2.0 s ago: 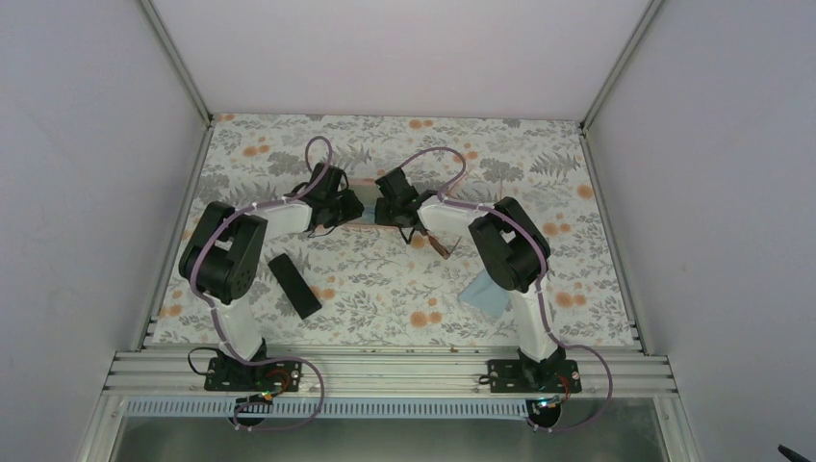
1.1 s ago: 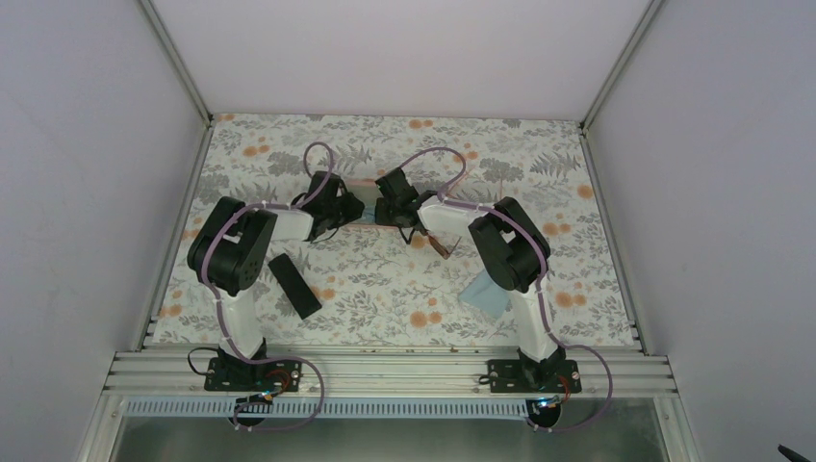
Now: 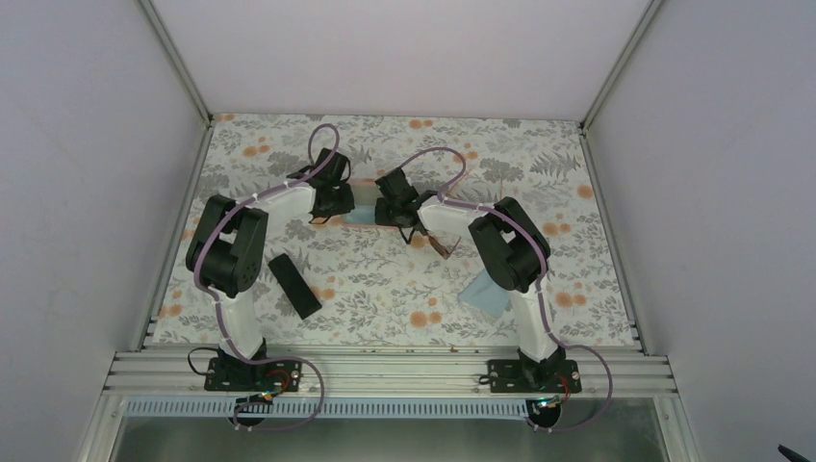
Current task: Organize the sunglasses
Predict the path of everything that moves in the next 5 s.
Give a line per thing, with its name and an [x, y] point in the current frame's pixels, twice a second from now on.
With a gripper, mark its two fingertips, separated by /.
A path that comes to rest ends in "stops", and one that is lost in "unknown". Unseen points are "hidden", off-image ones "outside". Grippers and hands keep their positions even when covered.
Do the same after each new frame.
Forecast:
brown sunglasses: [437, 235] [437, 235] [437, 235] [437, 235] [433, 235] [427, 234] [421, 234] [387, 223] [356, 212] [350, 207] [349, 205]
robot's left gripper: [338, 206]/[346, 204] [359, 210]/[361, 209] [347, 213]/[353, 212] [340, 207]/[354, 203] [327, 223]/[348, 217] [335, 234]/[355, 227] [350, 242]/[371, 234] [359, 236]/[374, 223] [344, 230]/[354, 220] [346, 227]/[352, 220] [347, 222]/[349, 220]
robot's right gripper: [386, 214]/[387, 214] [386, 213]/[387, 213] [389, 212]/[390, 212] [391, 202]/[397, 203] [458, 220]/[475, 225] [457, 234]/[467, 237] [450, 236]/[451, 236] [399, 214]/[399, 215] [388, 214]/[389, 214] [384, 211]/[385, 211] [383, 210]/[384, 211]

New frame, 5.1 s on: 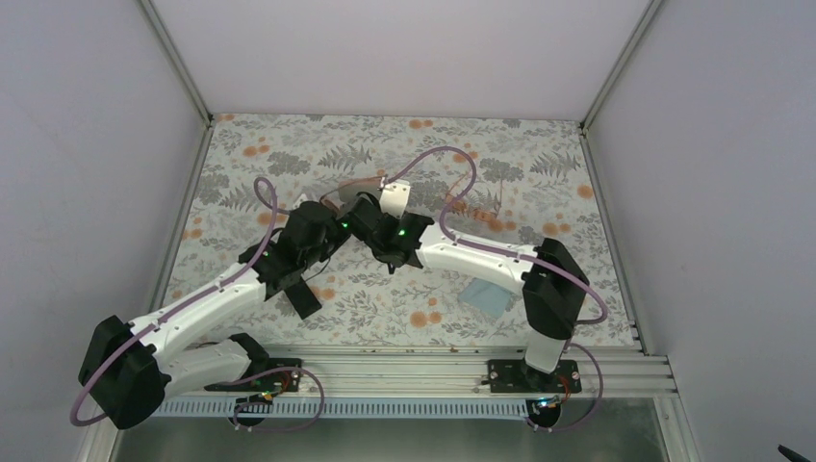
brown sunglasses: [349, 204] [356, 197] [373, 190] [381, 192] [380, 202] [379, 213] [374, 208] [359, 204] [343, 212] [328, 218] [339, 222]
robot's left gripper: [347, 221]/[348, 219] [342, 202]/[344, 201] [366, 191]/[368, 190] [376, 189]/[377, 189] [371, 198]/[372, 199] [376, 215]/[377, 217] [375, 210]/[376, 211] [333, 199]/[335, 199] [314, 211]/[316, 211] [323, 219]/[325, 219] [335, 223]/[336, 224]
robot's right gripper: [381, 209]/[384, 210] [389, 205]/[414, 210] [417, 221]/[421, 220] [389, 212]/[391, 211] [418, 194]/[421, 194] [385, 176]/[386, 175] [377, 193]/[378, 192] [376, 205]/[383, 204] [346, 222]/[357, 221] [349, 224]/[362, 223] [361, 233]/[374, 232]

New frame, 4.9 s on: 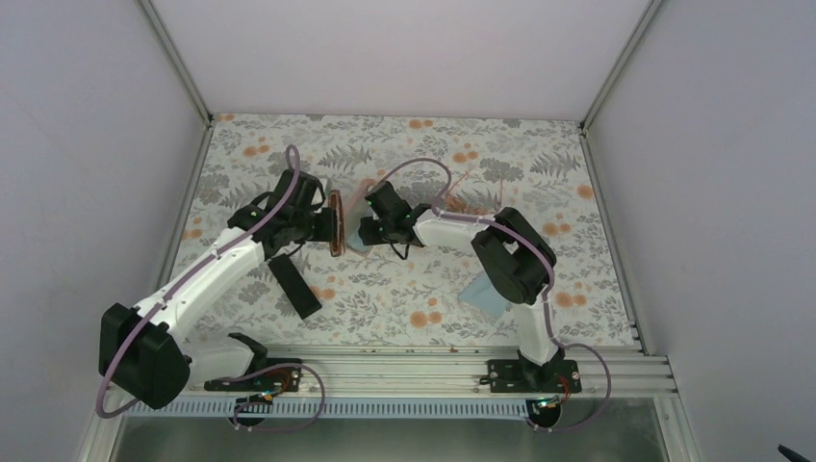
brown sunglasses: [337, 222] [359, 223] [367, 226] stops
robot's left gripper: [333, 223]/[335, 223] [357, 223]/[359, 223] [364, 220]/[365, 221] [364, 224]/[365, 225] [363, 221]/[366, 224] [367, 226]/[374, 232] [360, 226]/[372, 231] [335, 241]/[343, 240] [338, 245]/[346, 243] [339, 255]/[346, 253] [335, 243]/[343, 241]
robot's right gripper: [360, 233]/[374, 232] [390, 214]/[404, 215] [422, 242]/[436, 244] [422, 245]/[436, 248] [423, 246]/[437, 249] [424, 246]/[437, 249] [418, 242]/[431, 244] [379, 239]/[388, 239] [364, 248]/[371, 247] [359, 245]/[365, 244] [362, 239]/[372, 239]

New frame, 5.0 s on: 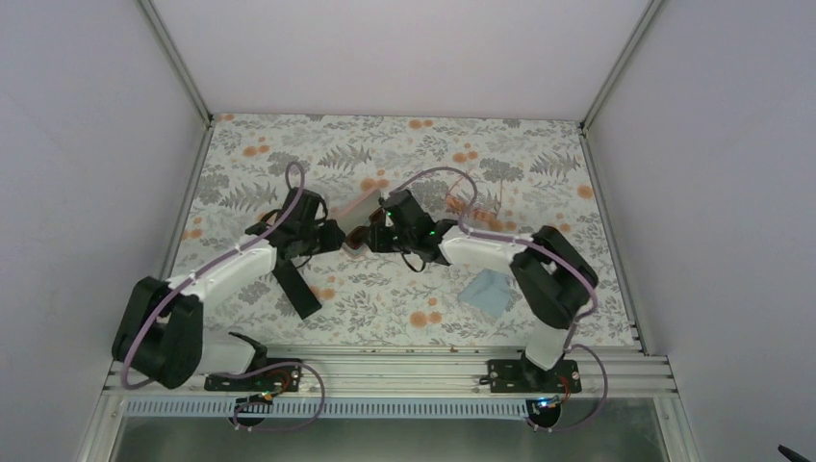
pink glasses case: [361, 222] [362, 223] [362, 223] [363, 224] [364, 225] [365, 227] [365, 227] [363, 227] [356, 222] [326, 194] [326, 191]
robot's left gripper: [335, 238]/[344, 236] [335, 193]/[352, 189] [343, 199]/[353, 197] [349, 202]/[357, 201] [359, 214]/[368, 211] [355, 226]/[368, 223] [348, 218]/[382, 228] [351, 229]/[380, 242] [338, 224]/[364, 231] [312, 198]/[340, 198] [291, 165]/[330, 160]
robot's right gripper: [365, 237]/[376, 236] [391, 236]/[400, 237] [383, 246]/[389, 246] [377, 243]/[380, 243] [377, 241]/[380, 242] [386, 242]/[389, 243] [415, 239]/[430, 243] [419, 248]/[436, 252] [420, 248]/[436, 252] [419, 249]/[435, 252] [349, 271]/[377, 262]

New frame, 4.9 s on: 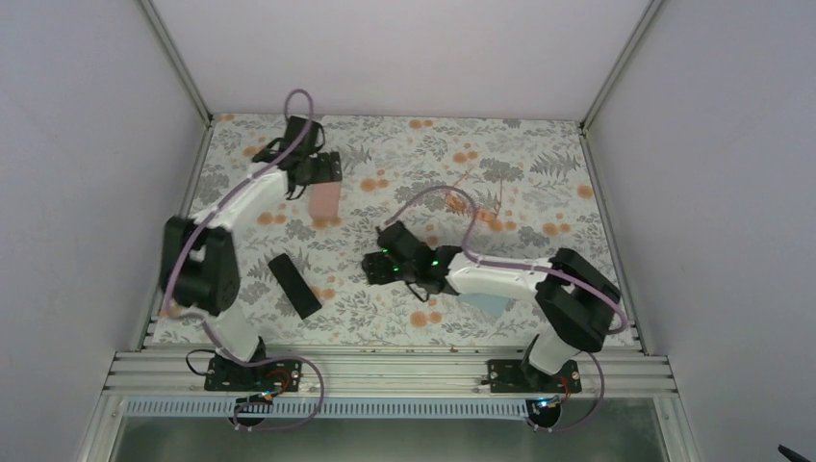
black glasses case: [294, 286] [294, 286] [313, 281] [335, 275] [355, 255] [360, 236] [356, 230] [357, 257] [360, 267] [363, 265] [368, 262]
robot's left gripper: [298, 171]/[336, 168] [250, 186]/[291, 173] [224, 232]/[263, 214] [263, 235]/[298, 224] [324, 255]/[344, 245] [356, 255]/[367, 246] [357, 245]/[365, 238] [351, 276]/[363, 266] [350, 285]/[364, 276] [351, 279]/[367, 270] [350, 276]/[367, 267]
robot's right gripper: [361, 266]/[387, 260] [293, 324]/[324, 297] [297, 312]/[318, 295] [326, 306]/[345, 294] [369, 274]/[387, 270] [363, 260]/[374, 261] [360, 256]/[371, 255] [357, 284]/[374, 277] [357, 291]/[385, 279] [365, 279]/[394, 270] [385, 263]/[414, 259]

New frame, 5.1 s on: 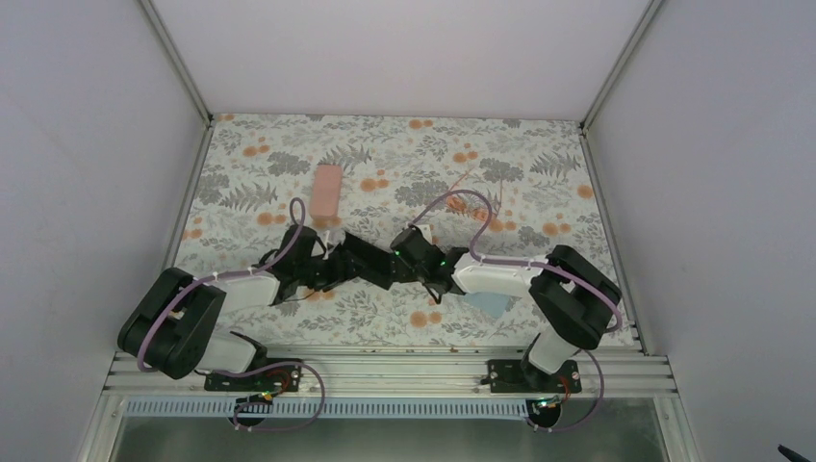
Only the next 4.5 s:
black glasses case: [370, 262] [374, 254] [372, 254] [370, 255] [369, 255] [370, 255] [372, 253] [376, 245] [380, 234] [379, 234]
light blue cleaning cloth: [487, 291] [487, 291] [487, 291] [487, 291] [487, 291] hidden hidden [446, 292] [434, 293] [431, 294]
robot's left gripper: [349, 275]/[367, 266] [338, 272]/[358, 264] [327, 273]/[346, 265] [322, 273]/[337, 268] [325, 276]/[337, 272] [336, 274]/[348, 271] [347, 282]/[359, 280] [371, 264]/[384, 263] [382, 261]/[395, 261] [410, 282]/[424, 287]
robot's right gripper: [392, 263]/[421, 260] [397, 252]/[424, 252] [390, 241]/[417, 242] [374, 260]/[392, 258] [442, 274]/[463, 278] [465, 292]/[478, 296] [448, 290]/[449, 290] [431, 292]/[432, 292] [415, 282]/[428, 284] [446, 284]/[461, 287]

